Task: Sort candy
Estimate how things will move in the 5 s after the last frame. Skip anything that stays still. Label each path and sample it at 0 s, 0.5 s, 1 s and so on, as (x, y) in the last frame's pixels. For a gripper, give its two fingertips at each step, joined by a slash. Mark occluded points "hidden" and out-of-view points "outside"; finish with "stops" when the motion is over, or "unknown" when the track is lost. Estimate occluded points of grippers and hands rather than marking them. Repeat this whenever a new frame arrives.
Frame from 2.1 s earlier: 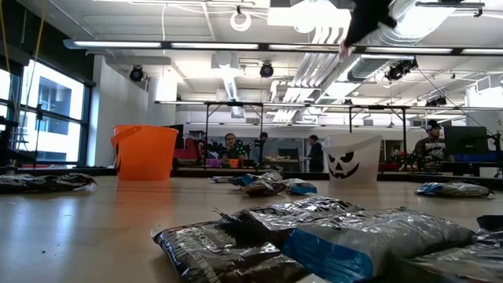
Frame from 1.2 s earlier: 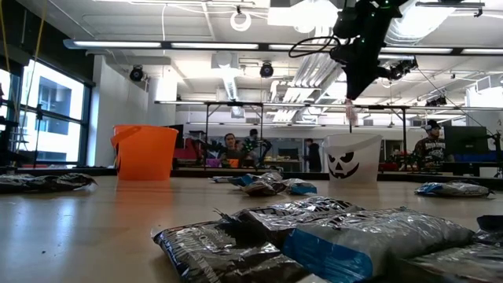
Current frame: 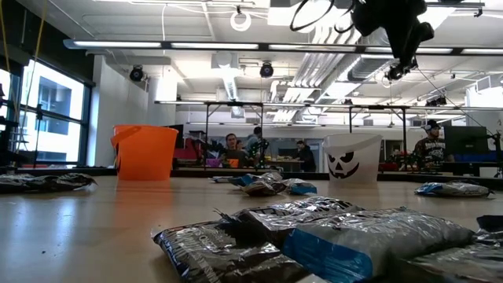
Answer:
robot's left gripper: outside (154, 4)/(157, 4) (128, 14)/(133, 11) (85, 58)/(91, 55) (69, 106)/(74, 106) (67, 141)/(75, 140) (56, 157)/(69, 156) (40, 187)/(55, 186) (52, 188)/(56, 188) (104, 152)/(105, 152) (172, 51)/(173, 50)
robot's right gripper: (398, 58)/(405, 65) (371, 70)/(376, 74) (388, 70)/(391, 74) (387, 71)/(390, 75) (387, 71)/(390, 75) (387, 71)/(390, 75) (389, 71)/(390, 75) (390, 71)/(390, 75) (390, 71)/(391, 75) (387, 74)/(388, 76) (372, 73)/(375, 69)

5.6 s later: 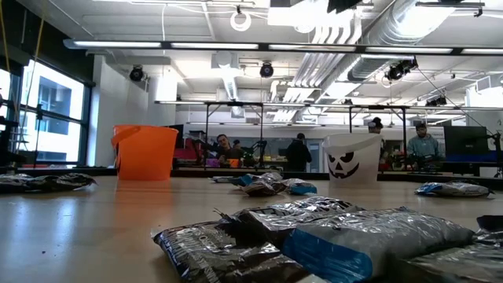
brown wrapped chocolate bar: hidden hidden hidden hidden hidden hidden hidden (156, 65) (156, 81) (146, 90) (151, 97)
robot's left gripper: outside outside outside outside outside (158, 5)/(159, 5) (159, 47)/(161, 47) (154, 70)/(156, 70) (152, 83)/(154, 83) (142, 92)/(144, 91) (148, 98)/(150, 97)
robot's right gripper: (327, 15)/(335, 16) (326, 0)/(332, 1) outside (320, 2)/(327, 2) (309, 12)/(316, 16) (303, 18)/(308, 23) (315, 7)/(319, 14) outside outside outside outside

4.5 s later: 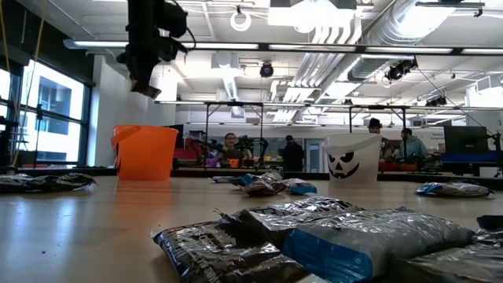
brown wrapped chocolate bar: (146, 90) (151, 97) (157, 97) hidden hidden hidden hidden hidden hidden hidden hidden
robot's left gripper: (142, 92)/(144, 91) (148, 98)/(150, 97) (154, 99)/(156, 98) (152, 99)/(155, 99) (151, 100)/(157, 99) (156, 95)/(163, 93) (116, 77)/(124, 75) (37, 99)/(48, 102) (8, 129)/(24, 132) (13, 138)/(28, 142) (1, 144)/(13, 149)

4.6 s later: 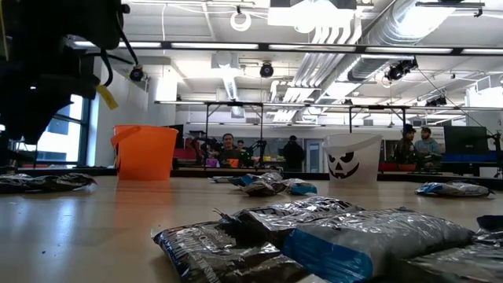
brown wrapped chocolate bar: (33, 184) (33, 184) (33, 184) (33, 184) (37, 183) (40, 182) (39, 182) (45, 162) (89, 104) (133, 73) (140, 77)
robot's left gripper: (11, 139)/(26, 143) (1, 145)/(12, 150) (9, 153)/(23, 157) (7, 179)/(24, 182) (31, 170)/(48, 171) (27, 181)/(44, 180) outside/(17, 200) (42, 178)/(43, 178) (112, 91)/(113, 91) (144, 69)/(145, 69) (146, 77)/(147, 77)

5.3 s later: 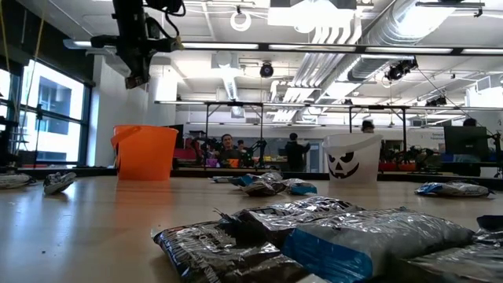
brown wrapped chocolate bar: (60, 183) (60, 183) (60, 183) (60, 183) (60, 183) (60, 183) (60, 183) (60, 183) (57, 184) (57, 184) (75, 135)
robot's left gripper: (143, 82)/(144, 82) (145, 84)/(150, 84) (144, 90)/(150, 89) (134, 70)/(140, 67) (88, 59)/(97, 54) (60, 108)/(89, 100) (51, 148)/(89, 142) (41, 190)/(83, 186) (37, 192)/(68, 191) (56, 188)/(65, 188) (80, 138)/(87, 138)

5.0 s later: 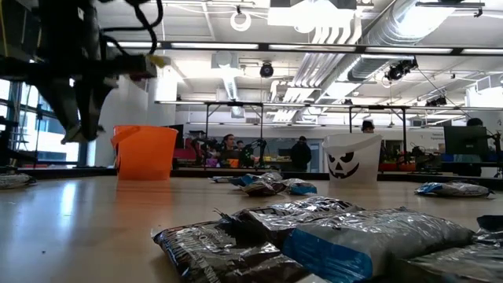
brown wrapped chocolate bar: (75, 135) (102, 90) (129, 46) (144, 28) (156, 50) hidden hidden hidden hidden hidden hidden
robot's left gripper: (80, 138)/(87, 138) (104, 67)/(109, 66) (130, 33)/(134, 32) (143, 35)/(146, 35) (157, 57)/(160, 57) (151, 70)/(157, 70) (142, 71)/(151, 72) (109, 69)/(119, 69) (32, 77)/(45, 78) (3, 107)/(13, 110) (19, 141)/(29, 144)

